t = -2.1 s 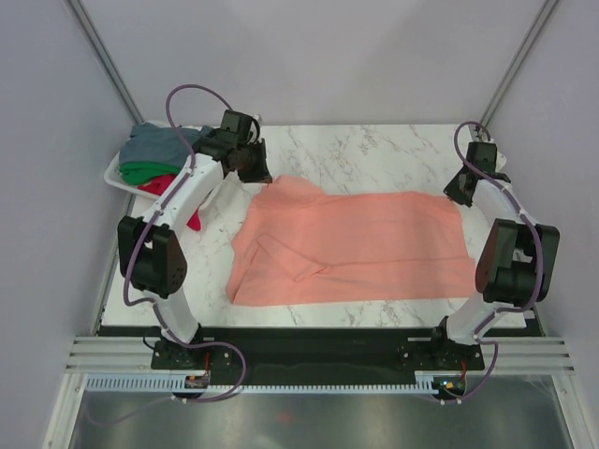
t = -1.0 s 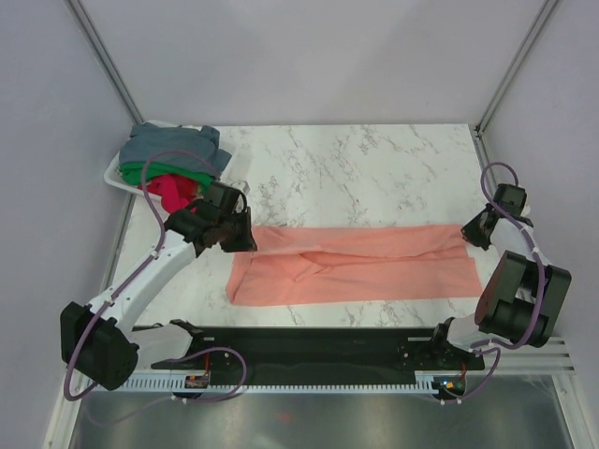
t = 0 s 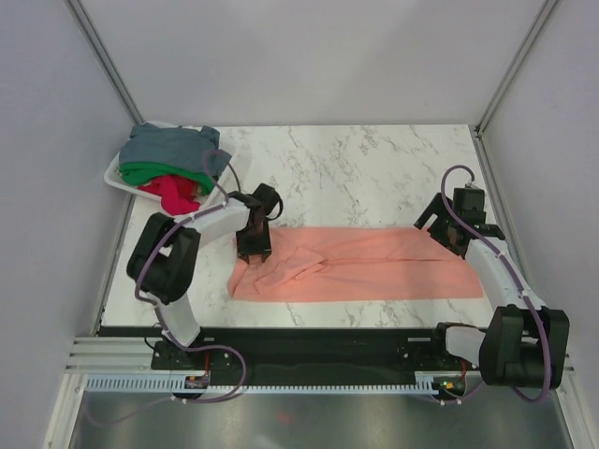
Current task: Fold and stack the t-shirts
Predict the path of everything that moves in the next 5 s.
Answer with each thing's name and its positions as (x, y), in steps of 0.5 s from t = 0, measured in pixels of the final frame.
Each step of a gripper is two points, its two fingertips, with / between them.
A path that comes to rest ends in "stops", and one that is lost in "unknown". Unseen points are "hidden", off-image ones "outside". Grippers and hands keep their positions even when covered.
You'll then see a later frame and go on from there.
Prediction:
salmon pink t-shirt: (354, 265) (377, 238) (381, 226) (365, 226) (297, 235) stops
robot's left gripper: (250, 261)/(264, 259) (286, 167)/(310, 158) (276, 146)/(304, 141) (228, 221)/(259, 220) (218, 235)/(250, 235) (224, 244)/(254, 242) (234, 300)/(260, 295) (240, 320)/(262, 312) (248, 330)/(261, 326) (255, 334)/(264, 331) (258, 331)/(258, 331)
robot's right gripper: (417, 223)/(442, 241) (412, 220)/(437, 236) (394, 228)/(420, 240) (363, 230)/(388, 239) (267, 246)/(290, 256) (287, 241)/(315, 250) (320, 327)/(351, 330) (320, 325)/(344, 329) (326, 329)/(336, 331) (331, 330)/(332, 330) (333, 330)/(333, 330)

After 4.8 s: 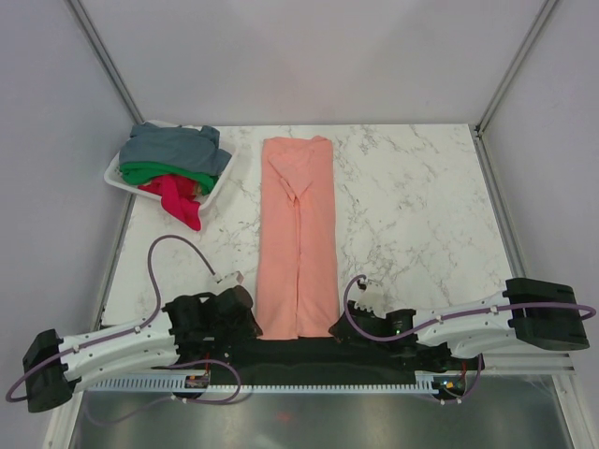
salmon pink t-shirt: (298, 239) (298, 233) (298, 206) (298, 202) (299, 200) (299, 198) (299, 197) (305, 203) (311, 223) (312, 228) (312, 228)
robot's left gripper: (257, 333)/(261, 332) (265, 309)/(265, 309) (260, 252)/(260, 252) (264, 216)/(264, 216) (264, 210)/(264, 210) (238, 167)/(261, 157) (258, 226)/(278, 219) (274, 253)/(290, 246) (287, 282)/(302, 278) (272, 275)/(292, 271) (253, 307)/(274, 300)
robot's right gripper: (332, 330)/(332, 330) (329, 316)/(329, 316) (334, 246)/(334, 246) (333, 220)/(333, 220) (331, 214)/(331, 214) (337, 160)/(360, 168) (334, 232)/(334, 232) (331, 250)/(331, 250) (351, 272)/(351, 272) (356, 251)/(377, 257) (353, 281)/(369, 288)

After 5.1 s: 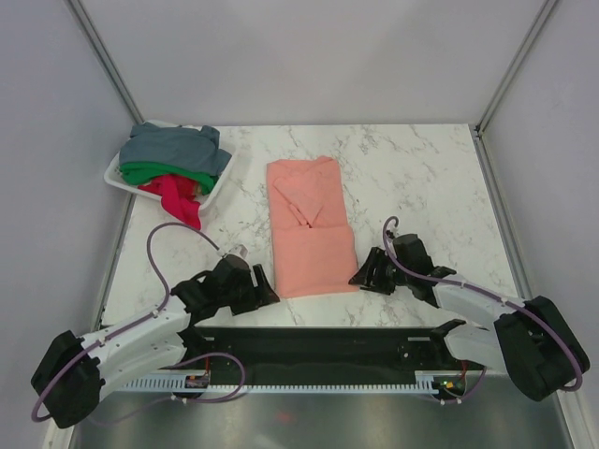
salmon pink t-shirt: (312, 228) (312, 228) (312, 228) (312, 228) (313, 239) (311, 240) (308, 231) (305, 220) stops
robot's left gripper: (257, 306)/(278, 299) (272, 299)/(282, 295) (275, 296)/(283, 293) (276, 291)/(276, 291) (284, 299)/(284, 299) (281, 269)/(281, 269) (266, 234)/(266, 234) (268, 187)/(270, 185) (258, 165)/(276, 157) (161, 199)/(182, 183) (163, 205)/(174, 195)
robot's right gripper: (349, 282)/(361, 287) (349, 285)/(353, 286) (349, 285)/(351, 286) (351, 286)/(351, 286) (365, 297)/(365, 297) (364, 255)/(364, 255) (351, 225)/(351, 225) (332, 184)/(343, 187) (343, 196)/(367, 203) (357, 238)/(382, 246) (362, 248)/(386, 252)

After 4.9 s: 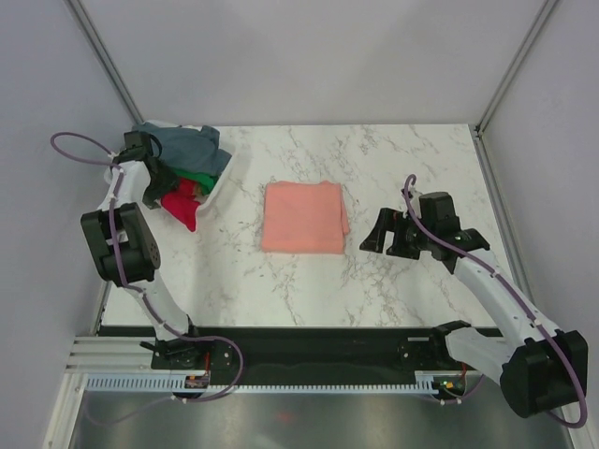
salmon pink t-shirt: (304, 217) (304, 217) (304, 217) (304, 217) (299, 213) (290, 194) (316, 169) (323, 163) stops
white basket of t-shirts: (171, 168) (188, 182) (178, 254) (178, 262) stops
robot's left gripper: (160, 205)/(176, 191) (170, 210)/(172, 207) (170, 285)/(173, 276) (164, 292)/(171, 257) (165, 271)/(185, 245) (166, 261)/(190, 240) (177, 237)/(201, 217) (232, 134)/(259, 122) (270, 147)/(290, 140) (288, 155)/(301, 149) (296, 156)/(296, 156)
robot's right gripper: (361, 246)/(386, 251) (362, 256)/(387, 260) (361, 266)/(384, 272) (351, 255)/(376, 262) (296, 211)/(323, 213) (265, 174)/(289, 178) (311, 143)/(330, 158) (332, 120)/(351, 136) (344, 211)/(365, 218) (347, 247)/(369, 253) (350, 268)/(371, 273)

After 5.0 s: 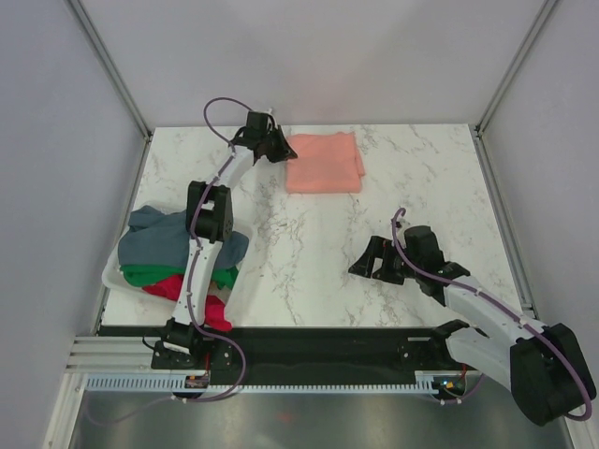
salmon pink t-shirt: (323, 163) (285, 158) (250, 153) (240, 154) (235, 154) (235, 154) (235, 154) (210, 156) (172, 157) (159, 159) (158, 159)
robot's left gripper: (295, 156)/(295, 156) (259, 149)/(259, 149) (212, 142)/(215, 142) (129, 112)/(159, 107) (260, 126)/(282, 124) (270, 147)/(288, 142) (253, 150)/(276, 147) (212, 160)/(237, 160) (172, 163)/(197, 161) (173, 131)/(201, 128) (189, 119)/(226, 116)
robot's right gripper: (350, 270)/(371, 275) (345, 280)/(364, 282) (343, 276)/(361, 278) stops

